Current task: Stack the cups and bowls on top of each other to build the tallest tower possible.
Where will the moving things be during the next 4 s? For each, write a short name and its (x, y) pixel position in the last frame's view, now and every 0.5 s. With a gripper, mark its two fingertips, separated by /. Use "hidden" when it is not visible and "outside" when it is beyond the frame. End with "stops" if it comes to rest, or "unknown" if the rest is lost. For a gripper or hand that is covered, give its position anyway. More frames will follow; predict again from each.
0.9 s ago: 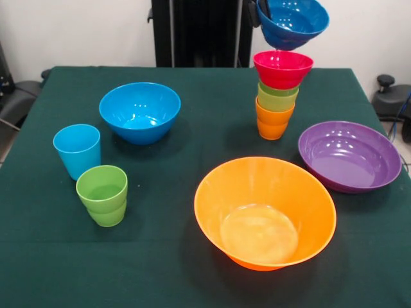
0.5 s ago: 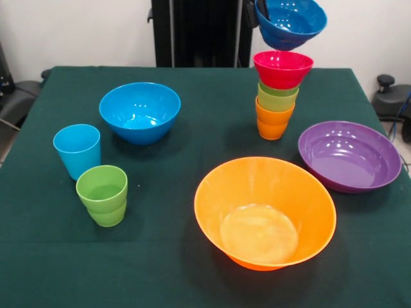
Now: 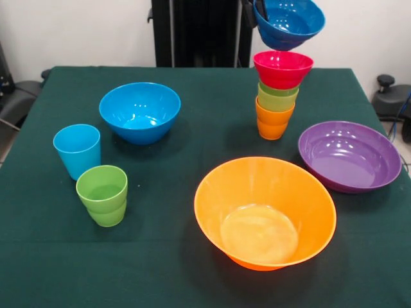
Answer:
gripper: (261, 24)/(261, 24) (260, 24)/(260, 24) (264, 23)/(264, 23) (271, 25)/(271, 25) (267, 29)/(267, 29) (260, 31)/(260, 31) (259, 30)/(259, 30) (267, 31)/(267, 31) (262, 31)/(262, 31)

